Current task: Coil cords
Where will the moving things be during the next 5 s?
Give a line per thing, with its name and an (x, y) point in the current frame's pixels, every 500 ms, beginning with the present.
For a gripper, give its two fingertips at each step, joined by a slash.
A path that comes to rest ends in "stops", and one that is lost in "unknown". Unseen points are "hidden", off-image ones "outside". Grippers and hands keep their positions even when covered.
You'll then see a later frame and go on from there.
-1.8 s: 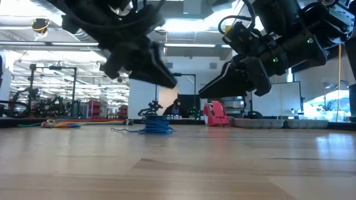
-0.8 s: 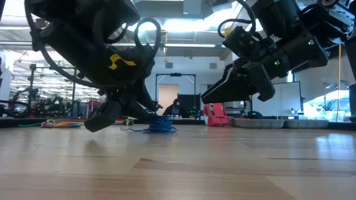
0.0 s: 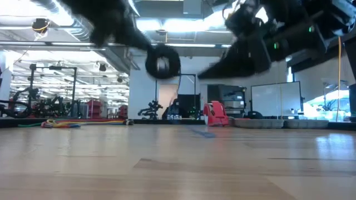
black wire spool: (163, 64) (159, 6) (156, 6) (155, 6) (154, 7) (153, 6) (152, 10) (157, 23) (189, 80) (214, 124) (214, 124)
blue cord: (178, 94) (176, 83) (170, 89) (168, 89) (166, 90) (166, 90) (169, 91) (175, 94) (190, 108) (205, 120) (211, 121)
robot's left gripper: (155, 54)/(155, 54) outside outside outside outside outside outside (140, 2)/(140, 2) (137, 6)/(137, 6) (144, 25)/(144, 25) (176, 67)/(179, 66)
robot's right gripper: (198, 78)/(198, 78) (177, 2)/(180, 7) (179, 15)/(180, 18) (173, 24)/(174, 25) (190, 48)/(190, 48) (179, 29)/(180, 31) (172, 23)/(173, 26) (202, 50)/(202, 50) (221, 74)/(221, 74) (236, 89)/(235, 87) (253, 116)/(250, 112)

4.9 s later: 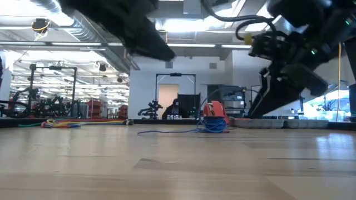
black wire spool: (214, 124) (214, 124) (214, 124) (208, 112) (191, 80) (179, 49) (184, 21) (187, 9) stops
blue cord: (211, 121) (211, 121) (211, 121) (217, 117) (233, 106) (245, 96) (245, 91) (236, 85) (204, 87) (174, 97) (156, 100)
robot's left gripper: (169, 57)/(172, 55) (212, 91)/(212, 95) (210, 109)/(207, 116) (210, 114)/(208, 121) (205, 100)/(205, 101) (173, 28)/(173, 28) outside stops
robot's right gripper: (253, 114)/(251, 111) (253, 116)/(251, 113) (254, 117)/(252, 114) (252, 115)/(250, 113) (254, 112)/(251, 110) (234, 33)/(231, 38) (206, 19)/(207, 22) (191, 45)/(195, 40) (192, 46)/(194, 43) (184, 54)/(186, 52) (167, 46)/(170, 47)

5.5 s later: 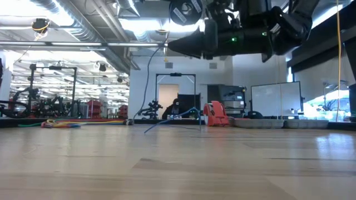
black wire spool: (186, 9) (187, 7) (187, 6) (185, 3) (185, 1) (193, 1) (167, 22) hidden hidden hidden (115, 42)
blue cord: (155, 100) (155, 100) (157, 101) (164, 102) (166, 102) (150, 97) (181, 106) (192, 119) (214, 111) (236, 103) (259, 94)
robot's left gripper: outside outside outside (180, 2)/(180, 2) outside outside (165, 11)/(165, 11) outside outside (132, 31)/(132, 31) (117, 34)/(117, 34)
robot's right gripper: (168, 45)/(171, 48) (158, 44)/(164, 47) (156, 43)/(161, 44) (164, 10)/(164, 10) (199, 16)/(200, 16) outside outside (216, 42)/(216, 42) outside outside outside

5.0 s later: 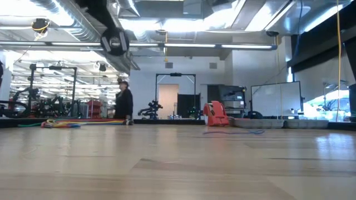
black wire spool: (115, 42) (125, 24) (136, 7) (144, 4) (151, 1) (150, 4) (141, 3) hidden (146, 3) (123, 7) hidden
blue cord: (259, 94) (229, 104) (200, 114) (200, 114) (200, 114) (214, 114) (266, 114) (289, 122) (278, 111) (242, 125) (260, 125)
robot's left gripper: (117, 34)/(117, 34) outside outside outside outside outside outside outside outside (125, 2)/(125, 2) outside
robot's right gripper: outside (263, 14)/(262, 18) outside (150, 28)/(158, 30) (140, 26)/(145, 29) (138, 17)/(138, 17) outside (165, 29)/(165, 29) outside outside (195, 60)/(195, 60)

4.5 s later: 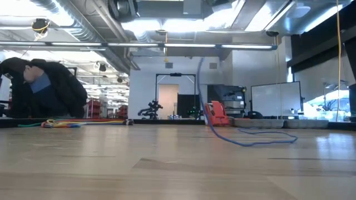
black wire spool: (123, 7) hidden (142, 14) (134, 10) (128, 2) (134, 2) (138, 0) (138, 0) (138, 0) (137, 1) hidden
blue cord: (242, 125) (260, 125) (263, 125) (286, 125) (304, 129) (280, 133) (261, 132) stops
robot's left gripper: (125, 2)/(125, 2) outside outside (131, 17)/(131, 17) outside outside outside outside outside outside outside
robot's right gripper: outside (195, 60)/(195, 60) outside outside (243, 30)/(242, 30) outside (156, 25)/(161, 29) (136, 18)/(140, 26) (139, 30)/(142, 34) (138, 24)/(142, 30) (132, 28)/(132, 29)

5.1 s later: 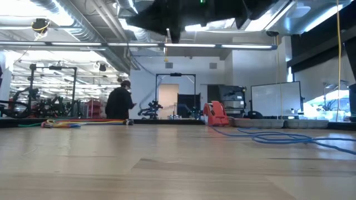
black wire spool: hidden (140, 5) (149, 24) (132, 0) hidden (144, 20) (135, 0) hidden (120, 22) (109, 18) (118, 1)
blue cord: (259, 132) (267, 132) (284, 132) (284, 132) (275, 134) (289, 131) (306, 128) (292, 127) (307, 130) (311, 134) (311, 133)
robot's left gripper: outside outside (150, 12)/(150, 12) outside outside (144, 7)/(145, 7) outside outside (133, 8)/(134, 9) (117, 27)/(117, 27) outside
robot's right gripper: (128, 23)/(128, 23) outside outside outside outside outside outside outside outside outside (248, 44)/(248, 44)

